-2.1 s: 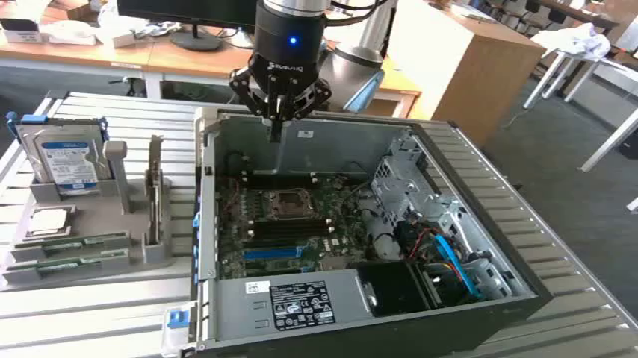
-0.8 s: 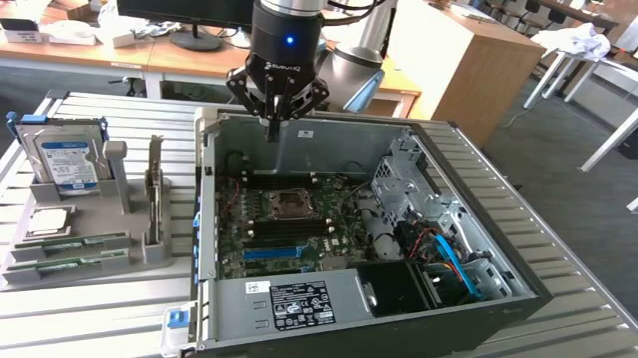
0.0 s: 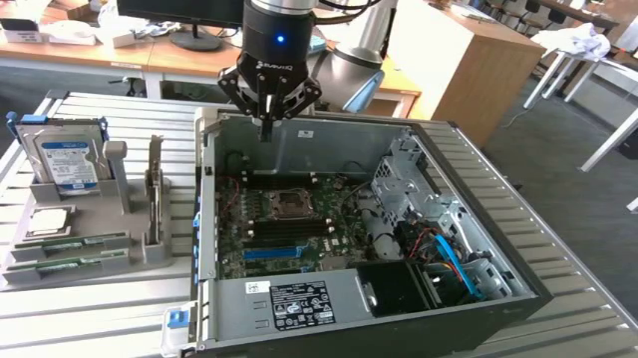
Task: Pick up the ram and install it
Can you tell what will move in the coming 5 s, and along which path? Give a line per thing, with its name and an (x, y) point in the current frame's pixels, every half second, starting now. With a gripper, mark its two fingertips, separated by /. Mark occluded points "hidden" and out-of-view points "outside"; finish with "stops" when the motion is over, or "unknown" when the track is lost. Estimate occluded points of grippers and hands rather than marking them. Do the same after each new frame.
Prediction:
gripper: (264, 138)/(263, 138) (259, 138)/(259, 138) (254, 138)/(254, 138) (249, 138)/(249, 138) (243, 137)/(243, 137) (236, 137)/(235, 137) (227, 137)/(227, 137) (218, 137)/(218, 137) (209, 136)/(208, 136) (198, 136)/(198, 136) (187, 136)/(187, 136)

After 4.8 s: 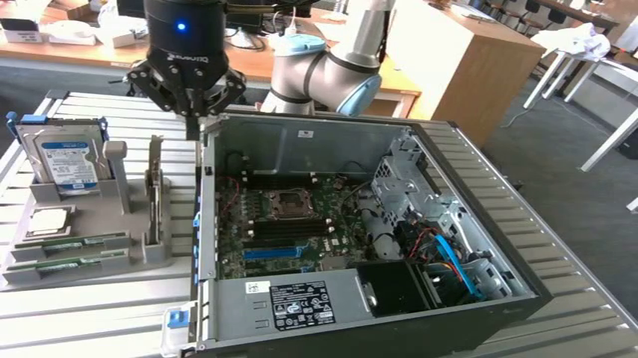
gripper: (192, 136)/(191, 136) (180, 135)/(180, 135) (168, 135)/(168, 135) (156, 135)/(156, 135) (145, 135)/(145, 135) (134, 135)/(134, 135) (123, 134)/(123, 134) (111, 134)/(111, 134) (100, 134)/(99, 134) (88, 134)/(88, 134) (77, 134)/(77, 134)

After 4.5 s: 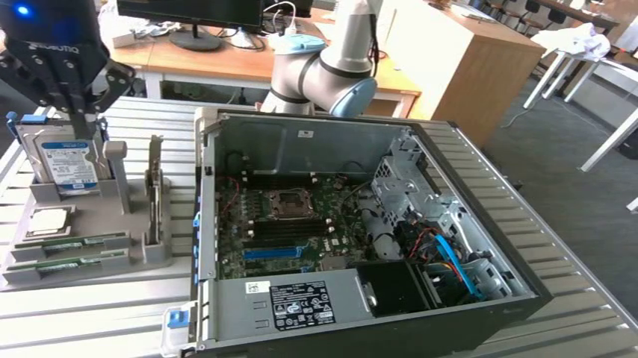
gripper: (88, 134)/(88, 134) (77, 134)/(77, 134) (67, 134)/(66, 134) (56, 134)/(56, 134) (55, 134)/(55, 134) (55, 134)/(55, 134) (54, 137)/(53, 137) stops

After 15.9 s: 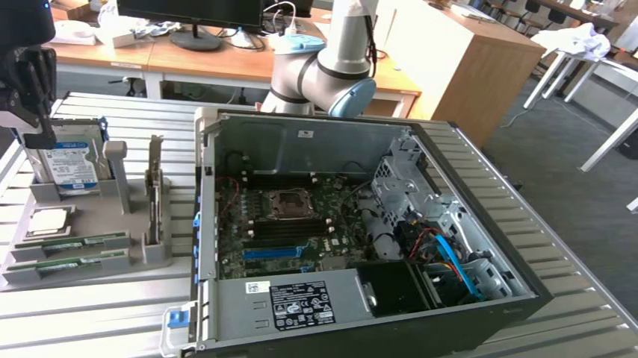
gripper: (45, 145)/(45, 145) (45, 145)/(45, 145) (45, 145)/(45, 145) (46, 143)/(43, 148) (48, 140)/(41, 151) (48, 140)/(41, 151) (49, 138)/(40, 153) (51, 144)/(43, 159) (53, 149)/(45, 164) (54, 155)/(47, 169) (56, 160)/(49, 174)

